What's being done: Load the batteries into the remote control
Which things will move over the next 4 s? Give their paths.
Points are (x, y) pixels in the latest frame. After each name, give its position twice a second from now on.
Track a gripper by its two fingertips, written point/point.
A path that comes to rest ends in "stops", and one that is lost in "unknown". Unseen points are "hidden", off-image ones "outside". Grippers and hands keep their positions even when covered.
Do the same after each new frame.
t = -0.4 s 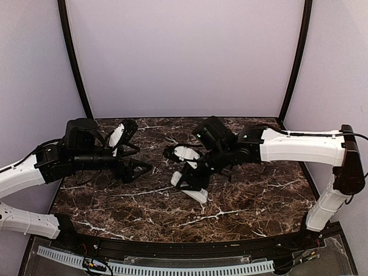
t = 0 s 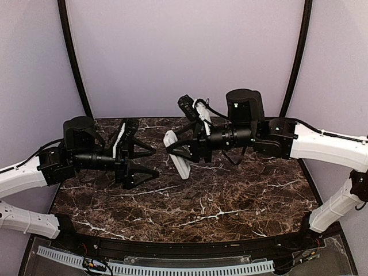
white remote control: (177, 155) (174, 152) (171, 150) (168, 151) (159, 163) (147, 181) (146, 184) stops
robot's left gripper: (155, 152)/(158, 174) (172, 148)/(173, 169) (175, 144)/(175, 156) (175, 146)/(175, 157) (159, 168)/(168, 174) (144, 180)/(155, 181) (140, 186)/(152, 185) (139, 186)/(157, 183) (93, 135)/(111, 126)
robot's right gripper: (167, 150)/(171, 139) (162, 140)/(164, 129) (162, 143)/(163, 131) (161, 147)/(165, 127) (179, 137)/(198, 123) (207, 158)/(229, 145) (213, 163)/(235, 150) (216, 161)/(237, 150) (262, 145)/(280, 147)

